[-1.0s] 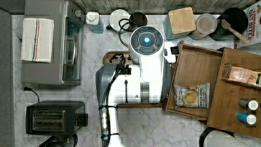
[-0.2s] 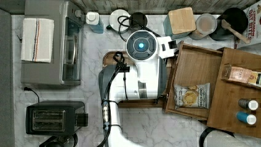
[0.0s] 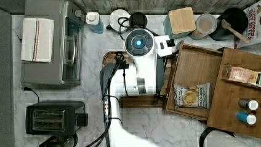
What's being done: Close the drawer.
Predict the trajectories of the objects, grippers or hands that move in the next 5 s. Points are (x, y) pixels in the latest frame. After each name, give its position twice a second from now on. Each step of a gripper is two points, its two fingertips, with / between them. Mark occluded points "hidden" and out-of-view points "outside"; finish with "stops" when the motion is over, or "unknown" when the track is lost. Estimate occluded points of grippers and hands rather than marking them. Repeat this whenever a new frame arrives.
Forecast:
wooden drawer with black handle: (197, 82) (197, 82) (197, 82) (198, 83) (203, 84) (219, 87) (231, 90) (233, 91) stops
bag of potato chips: (192, 96) (192, 96) (192, 96) (193, 96) (197, 97) (209, 100) hidden hidden hidden hidden hidden
gripper: (150, 58)/(146, 55) (150, 60)/(147, 59) (156, 67)/(152, 66) (160, 69)/(157, 68) (166, 70)/(163, 70) (183, 74)/(180, 74) (203, 79)/(200, 79) stops

